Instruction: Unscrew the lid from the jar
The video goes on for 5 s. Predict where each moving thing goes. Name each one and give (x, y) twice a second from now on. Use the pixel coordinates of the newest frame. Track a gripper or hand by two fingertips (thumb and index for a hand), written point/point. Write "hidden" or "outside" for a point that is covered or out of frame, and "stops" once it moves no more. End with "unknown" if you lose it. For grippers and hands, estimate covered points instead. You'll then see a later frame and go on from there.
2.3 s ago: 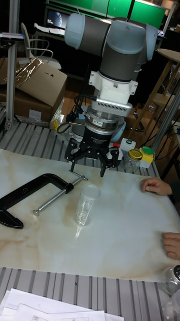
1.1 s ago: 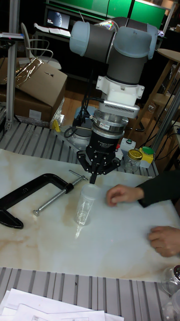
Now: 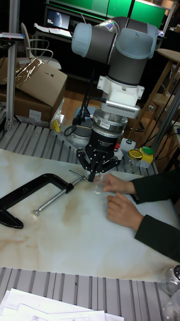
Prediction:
clear jar: (101, 179) (83, 181) (78, 179) (77, 183) (78, 186) (78, 186) (78, 186) (78, 186) (79, 192) stops
translucent plastic lid: (105, 164) (87, 166) (82, 165) (80, 168) (81, 171) (81, 171) (81, 171) (81, 171) (84, 177) (84, 178) (84, 178)
black C-clamp: (36, 198) (36, 198) (33, 197) stops
gripper: (89, 181)/(92, 181) (89, 181)/(91, 181) (87, 180)/(90, 181) (87, 181)/(89, 181) (86, 179)/(90, 178) (83, 172)/(93, 172) (81, 167)/(95, 166) (80, 166)/(96, 165) (75, 170)/(94, 169) (74, 173)/(93, 171) (75, 178)/(95, 175)
hand on the left: (104, 190)/(94, 179) (88, 192)/(75, 181) (83, 190)/(69, 176) (90, 188)/(82, 176) (102, 186)/(97, 178) (118, 183)/(110, 182) (121, 184)/(108, 185) (98, 189)/(87, 180) (89, 198)/(75, 189) (91, 200)/(75, 190) (88, 202)/(71, 191)
hand on the right: (117, 194)/(107, 198) (114, 196)/(105, 197) (113, 196)/(104, 198) (113, 195)/(105, 197) (116, 193)/(109, 195) (125, 191)/(117, 192) (125, 190)/(115, 190) (118, 193)/(111, 197) (118, 193)/(111, 197) (119, 193)/(111, 197) (118, 195)/(111, 198)

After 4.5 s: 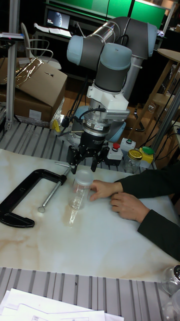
clear jar: (80, 193) (80, 193) (80, 194) (80, 194) (81, 193) (81, 193) (82, 192) (83, 193) (84, 196) (85, 195) (85, 194)
translucent plastic lid: (84, 178) (84, 178) (85, 178) (85, 178) (85, 177) (86, 177) (87, 177) (88, 178) (90, 181) (90, 179) (90, 179)
gripper: (74, 173)/(93, 171) (75, 178)/(95, 175) (75, 181)/(95, 178) (75, 182)/(95, 179) (76, 181)/(95, 179) (77, 181)/(96, 179) (79, 181)/(96, 177) (83, 183)/(94, 176) (88, 187)/(93, 175) (92, 185)/(92, 172) (95, 185)/(92, 171)
hand on the left: (91, 200)/(75, 190) (88, 202)/(71, 191) (86, 202)/(69, 193) (86, 202)/(69, 194) (86, 201)/(70, 194) (86, 201)/(70, 194) (86, 201)/(71, 193) (86, 202)/(72, 194) (87, 205)/(73, 196) (88, 205)/(74, 196) (89, 205)/(75, 197)
hand on the right: (119, 193)/(111, 197) (118, 195)/(111, 198) (118, 196)/(110, 199) (118, 196)/(110, 199) (118, 196)/(110, 199) (118, 196)/(110, 199) (118, 196)/(110, 199) (118, 196)/(109, 200) (118, 197)/(109, 200) stops

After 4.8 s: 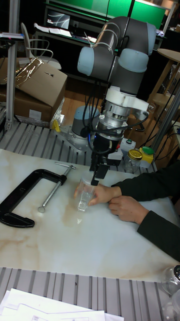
gripper: (94, 185)/(92, 170) (95, 186)/(93, 171) (97, 187)/(95, 172) (96, 187)/(97, 173) (87, 184)/(100, 175) (82, 182)/(102, 177) (81, 181)/(102, 180) (80, 181)/(102, 184) (80, 181)/(102, 183) (80, 181)/(101, 183) (80, 181)/(101, 182)
hand on the left: (89, 205)/(75, 197) (89, 205)/(75, 197) (89, 206)/(74, 197) (90, 206)/(74, 197) (89, 206)/(73, 197) (89, 206)/(72, 198) (90, 206)/(72, 199) stops

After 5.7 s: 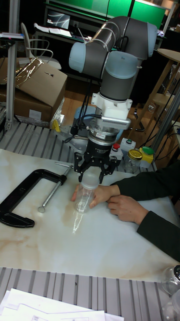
translucent plastic lid: (90, 181) (91, 181) (92, 182) (91, 181) (90, 181) (90, 180) (89, 180) (89, 179) (89, 178) (88, 179) (87, 179)
gripper: (80, 181)/(100, 183) (81, 182)/(101, 182) (82, 183)/(101, 181) (84, 184)/(98, 179) (86, 185)/(95, 177) (88, 186)/(92, 174) (89, 186)/(88, 174) (90, 186)/(85, 173) (91, 185)/(81, 173) (87, 184)/(87, 172) (83, 182)/(93, 172)
hand on the left: (91, 207)/(73, 200) (91, 207)/(73, 200) (91, 207)/(73, 200) (91, 207)/(73, 201) (91, 207)/(74, 201) (91, 207)/(75, 202) (90, 206)/(76, 199) (90, 205)/(76, 196) (89, 205)/(76, 193) (91, 205)/(76, 197) (92, 205)/(76, 199)

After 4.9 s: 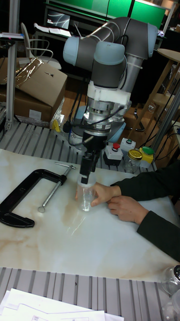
translucent plastic lid: (87, 179) (87, 180) (87, 180) (89, 181) stops
gripper: (84, 183)/(92, 171) (81, 181)/(98, 174) (80, 181)/(102, 177) (80, 182)/(103, 178) (80, 183)/(103, 178) (81, 184)/(102, 179) (81, 185)/(101, 180) (82, 185)/(101, 180) (82, 186)/(101, 180) (83, 186)/(100, 179) (84, 187)/(98, 177)

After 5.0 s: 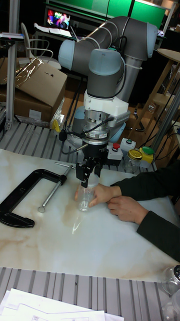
translucent plastic lid: (90, 180) (88, 180) (87, 182) (85, 184) (86, 180) (80, 176) (70, 171) (66, 175) (66, 190) (66, 205) (66, 210)
gripper: (84, 187)/(98, 177) (85, 187)/(95, 175) (87, 188)/(90, 175) (88, 190)/(85, 175) (89, 186)/(84, 172) (81, 182)/(81, 170) (67, 178)/(75, 167) (64, 175)/(74, 165) (71, 170)/(78, 164) (78, 165)/(82, 163) (81, 162)/(84, 162)
hand on the left: (89, 206)/(76, 200) (89, 206)/(76, 199) (88, 207)/(77, 196) (88, 208)/(79, 191) (90, 207)/(76, 197) (90, 207)/(74, 198) (90, 206)/(72, 197) (95, 203)/(78, 195) (106, 196)/(95, 193) (117, 190)/(113, 190) (122, 187)/(120, 188)
hand on the right: (117, 197)/(108, 202) (117, 198)/(107, 202) (117, 198)/(107, 203) (117, 198)/(107, 203) (117, 198)/(107, 203) (117, 198)/(107, 202) (117, 197)/(108, 202) (117, 197)/(108, 201) (118, 197)/(109, 200) (118, 196)/(110, 200) (119, 196)/(111, 199)

